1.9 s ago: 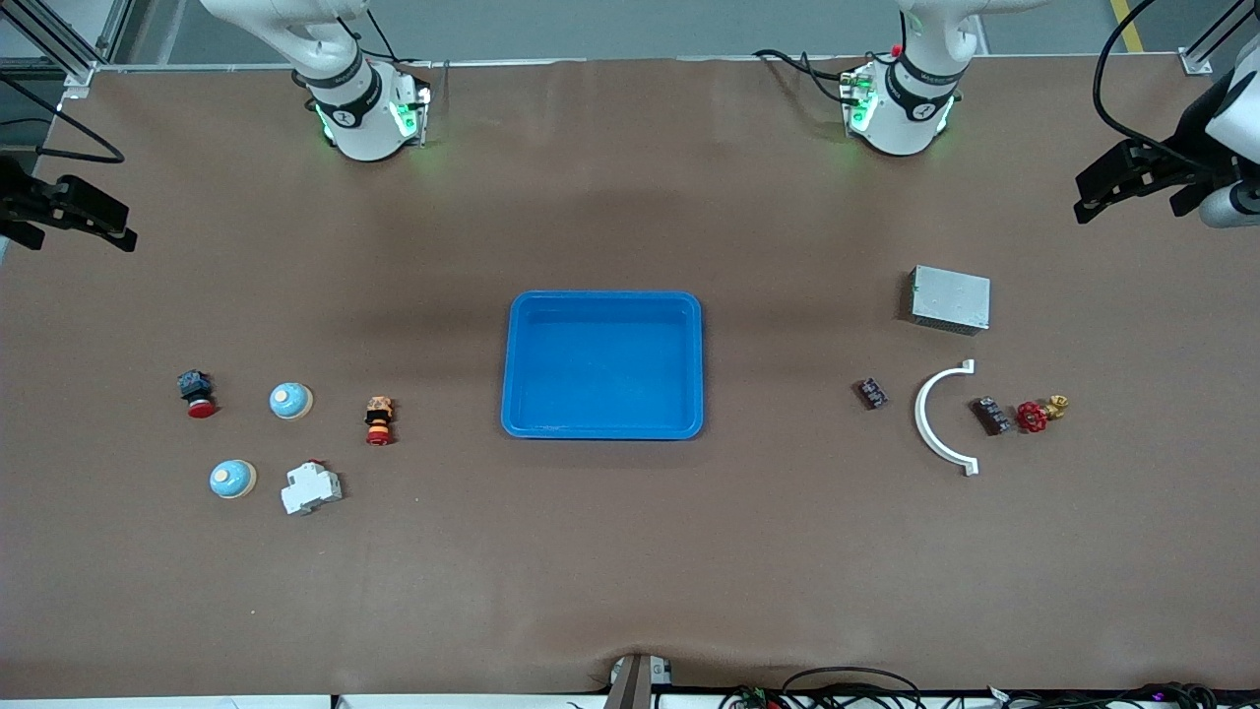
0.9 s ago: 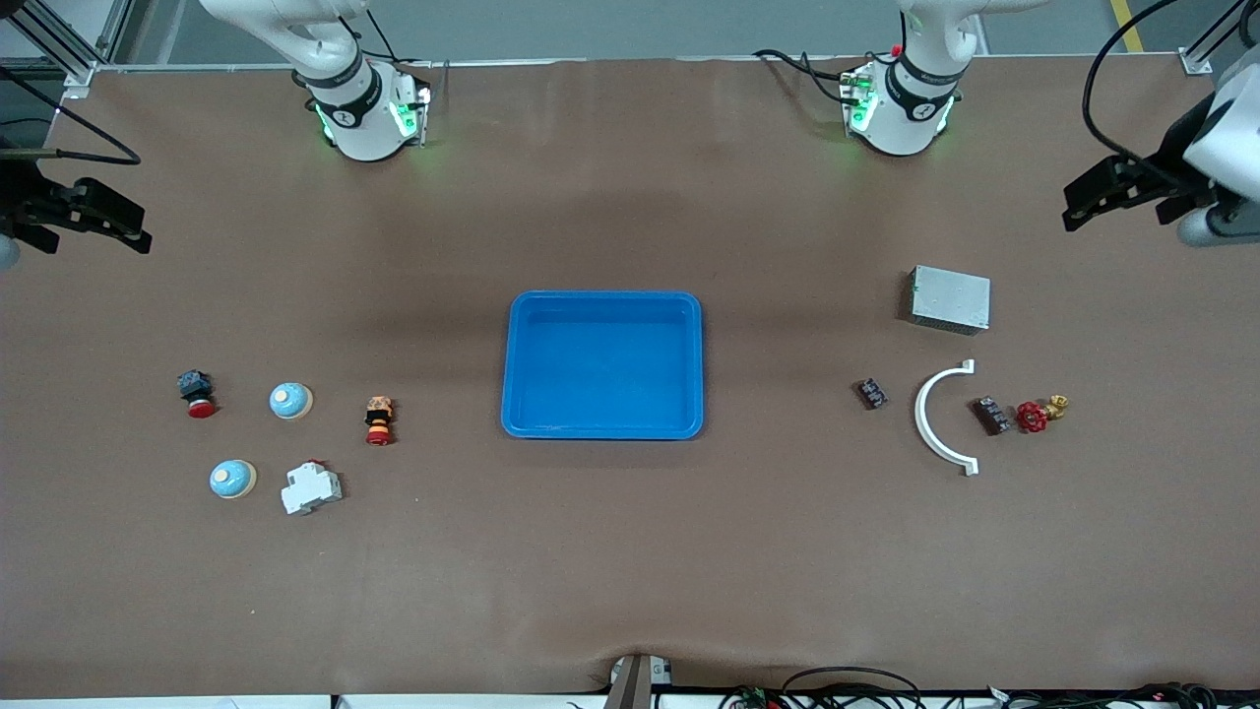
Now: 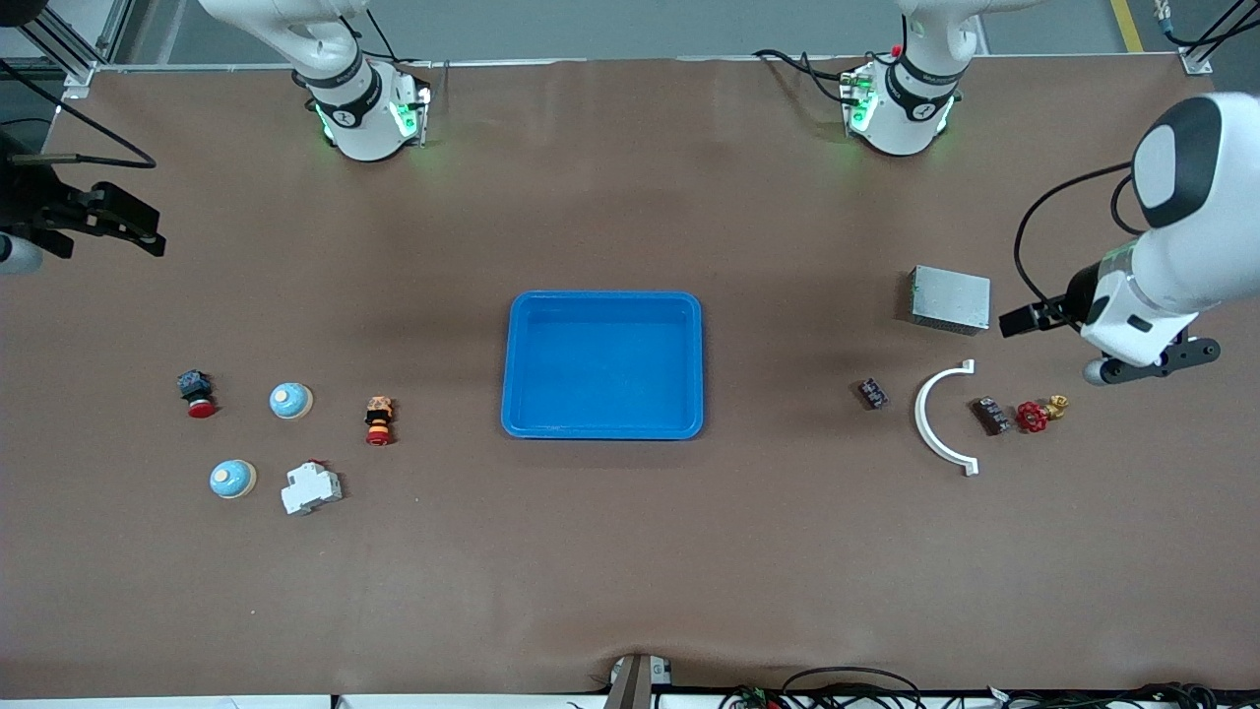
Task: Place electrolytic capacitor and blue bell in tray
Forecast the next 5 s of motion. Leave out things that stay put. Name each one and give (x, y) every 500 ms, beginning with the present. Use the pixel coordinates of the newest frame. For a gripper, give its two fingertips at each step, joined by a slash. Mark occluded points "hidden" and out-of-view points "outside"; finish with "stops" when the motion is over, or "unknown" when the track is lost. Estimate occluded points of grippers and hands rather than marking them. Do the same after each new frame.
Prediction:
black electrolytic capacitor: (990, 416) (990, 416) (990, 416) (990, 416) (991, 417) (992, 421) (962, 414) (878, 402) (783, 383) (698, 362) (664, 345)
robot's left gripper: (1006, 330)/(1069, 315) (1019, 379)/(1070, 359) (985, 410)/(1022, 389) (969, 419)/(1000, 400) (970, 420)/(994, 406) (975, 424)/(989, 415) (947, 416)/(963, 409) (867, 404)/(885, 400) (746, 383)/(764, 374) (696, 364)/(712, 353) (664, 336)/(679, 325)
robot's right gripper: (77, 252)/(162, 250) (113, 268)/(197, 262) (154, 307)/(231, 300) (195, 391)/(261, 380) (196, 430)/(255, 410) (231, 422)/(285, 402) (243, 419)/(294, 395) (251, 412)/(299, 387) (253, 414)/(300, 387) (264, 408)/(310, 382) (268, 408)/(313, 382)

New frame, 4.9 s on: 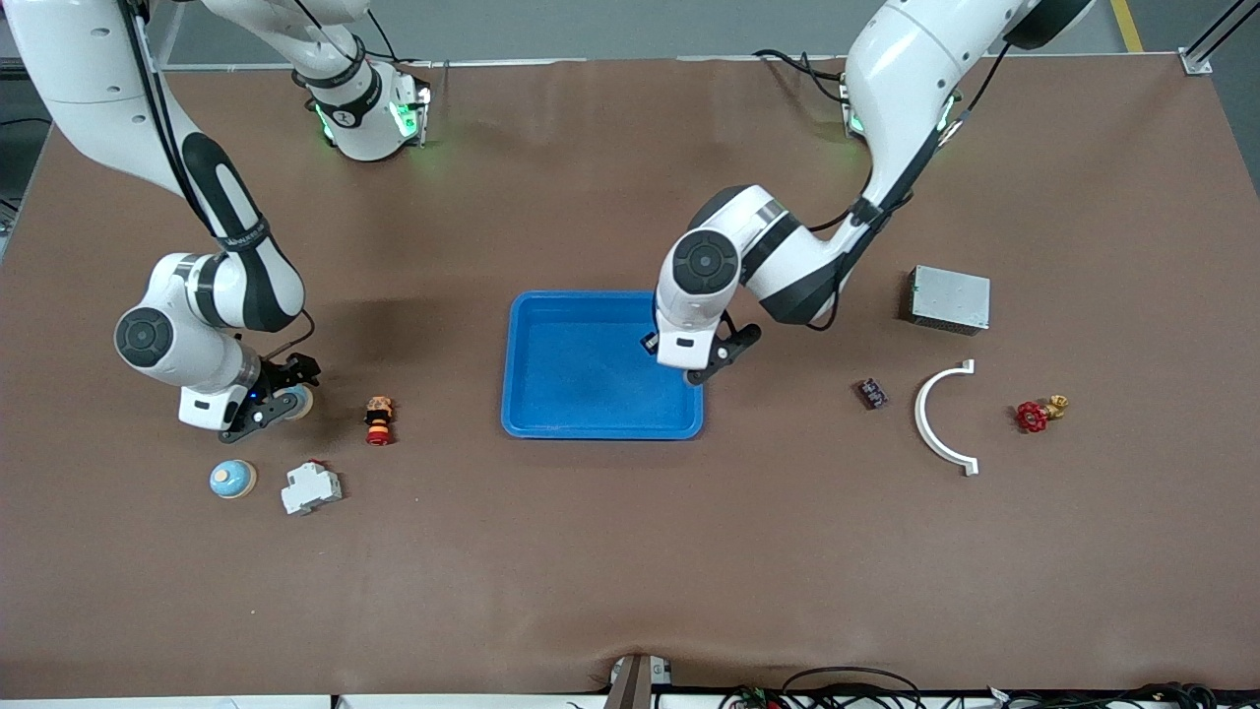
blue bell: (289, 400) (293, 400) (296, 384) (299, 369) (386, 335) (467, 310) (518, 313) (534, 325) (549, 331) (559, 331) (561, 331)
shorter black electrolytic capacitor: (870, 394) (870, 394) (870, 394) (870, 394) (870, 394) (870, 394) (870, 395) (862, 399) (782, 394) (708, 390) (671, 388)
robot's left gripper: (667, 339)/(682, 328) (658, 330)/(671, 318) (647, 344)/(678, 314) (729, 379)/(770, 341) (849, 390)/(893, 354) (856, 398)/(889, 370) (859, 400)/(885, 378) (857, 400)/(870, 389) (782, 397)/(796, 385) (694, 387)/(707, 373) (665, 388)/(676, 374)
robot's right gripper: (267, 408)/(313, 382) (275, 407)/(311, 387) (280, 402)/(311, 383) (281, 373)/(315, 355) (348, 330)/(387, 319) (453, 293)/(493, 289) (505, 301)/(542, 300) (515, 315)/(551, 314) (534, 323)/(570, 323) stops

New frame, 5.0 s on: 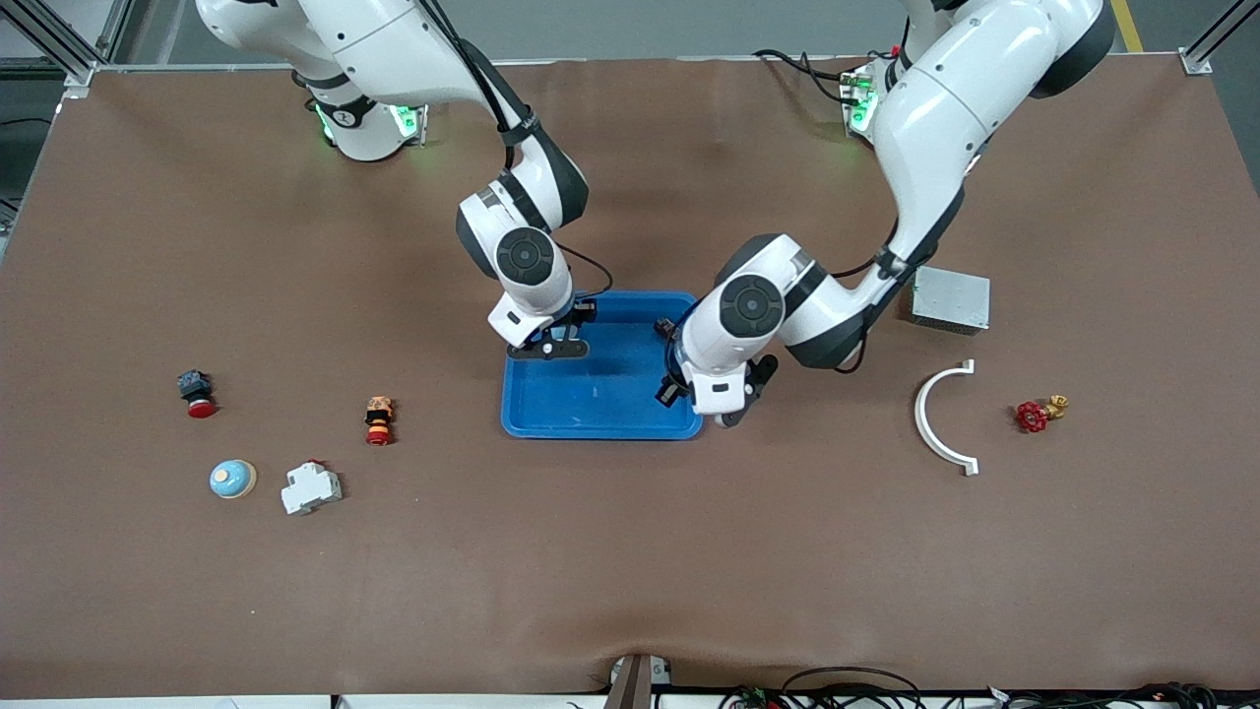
robot's left gripper: (667, 389)/(677, 374) (654, 398)/(676, 367) (726, 444)/(756, 396) (840, 444)/(882, 398) (947, 406)/(1009, 374) (1025, 328)/(1103, 310) (1082, 234)/(1170, 226) (1073, 231)/(1162, 226) (1066, 235)/(1154, 231) stops
robot's right gripper: (543, 322)/(577, 320) (535, 319)/(584, 317) (475, 299)/(532, 296) (348, 346)/(411, 327) (176, 406)/(242, 371) (131, 477)/(186, 431) (188, 489)/(232, 443) (189, 503)/(232, 457) (198, 498)/(238, 454) (205, 498)/(244, 454) (212, 496)/(250, 454)

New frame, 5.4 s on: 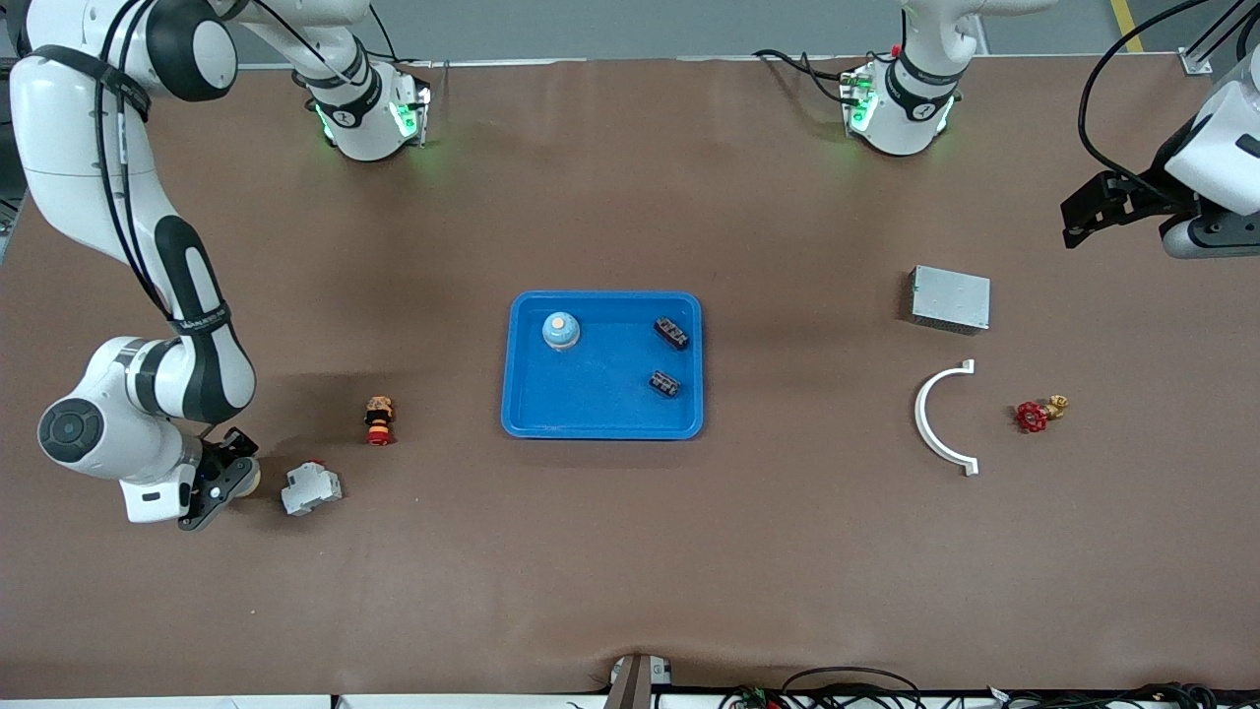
blue bell: (238, 477) (264, 442) (289, 407) (360, 400) (440, 397) (520, 394) (542, 391) stops
robot's right gripper: (225, 493)/(251, 465) (235, 483)/(261, 455) (258, 426)/(291, 401) (434, 368)/(474, 357) (506, 385)/(543, 378) (522, 389)/(558, 382) (534, 385)/(568, 378) (533, 387)/(567, 380) (522, 391)/(568, 381) (508, 368)/(562, 357) (453, 308)/(516, 296)

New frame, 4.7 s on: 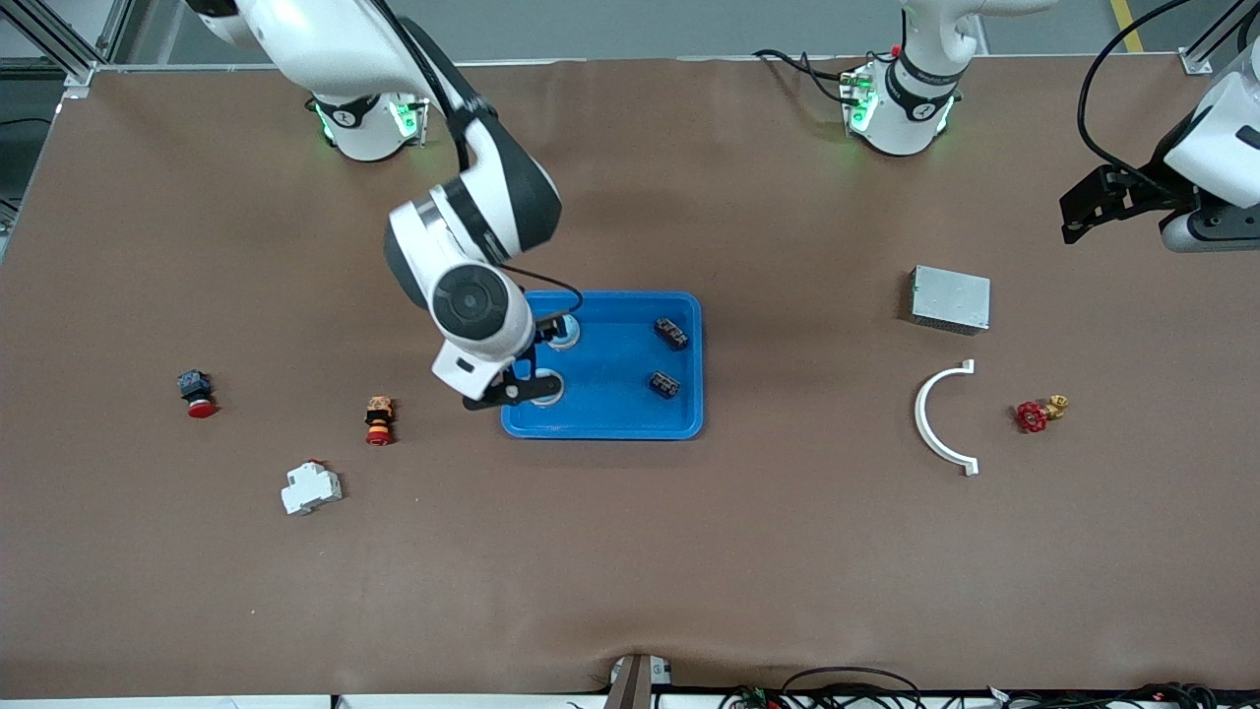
robot's right gripper: (488, 346)/(546, 334) (418, 297)/(484, 283) (252, 291)/(320, 278) (171, 299)/(239, 288) (106, 302)/(176, 308) (110, 297)/(179, 306) (118, 297)/(187, 306) (118, 297)/(187, 306) (127, 298)/(197, 306) stops

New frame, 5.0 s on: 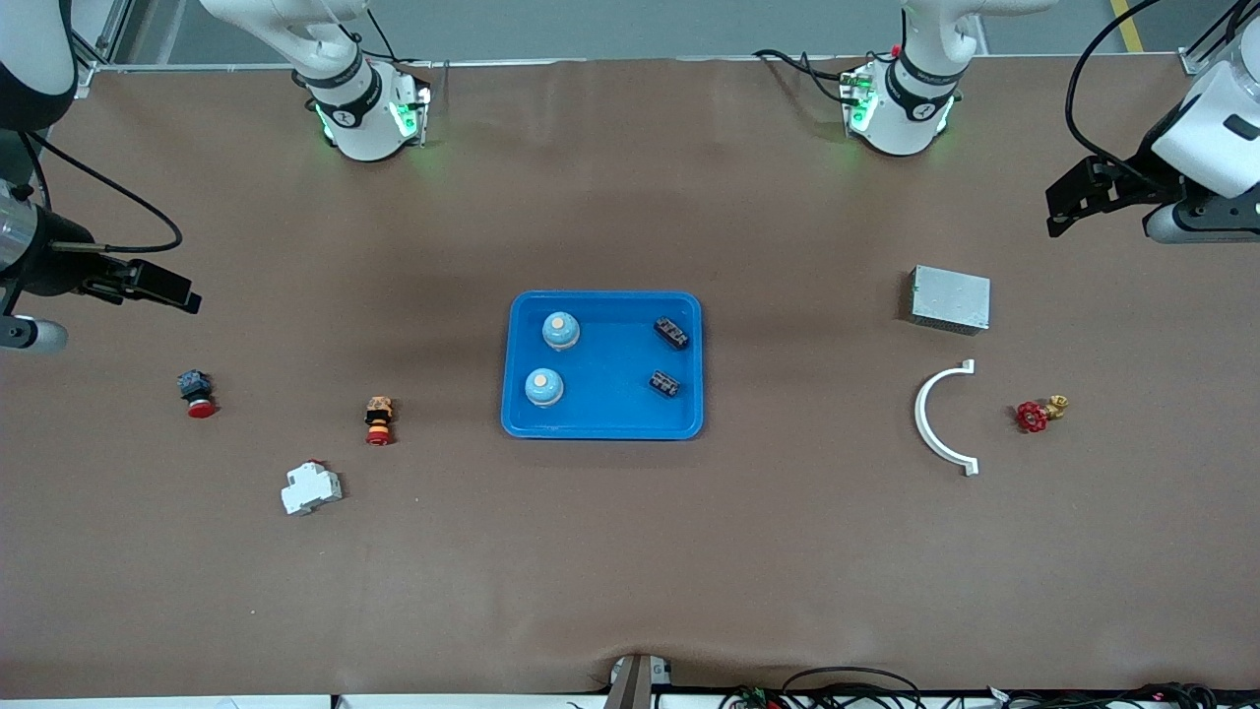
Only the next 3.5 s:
robot's right gripper: (128, 298)/(197, 306) (129, 298)/(198, 306) (134, 298)/(204, 305) (141, 298)/(211, 304) (143, 298)/(213, 304) (143, 298)/(213, 304) (136, 298)/(207, 304) (94, 248)/(170, 255)

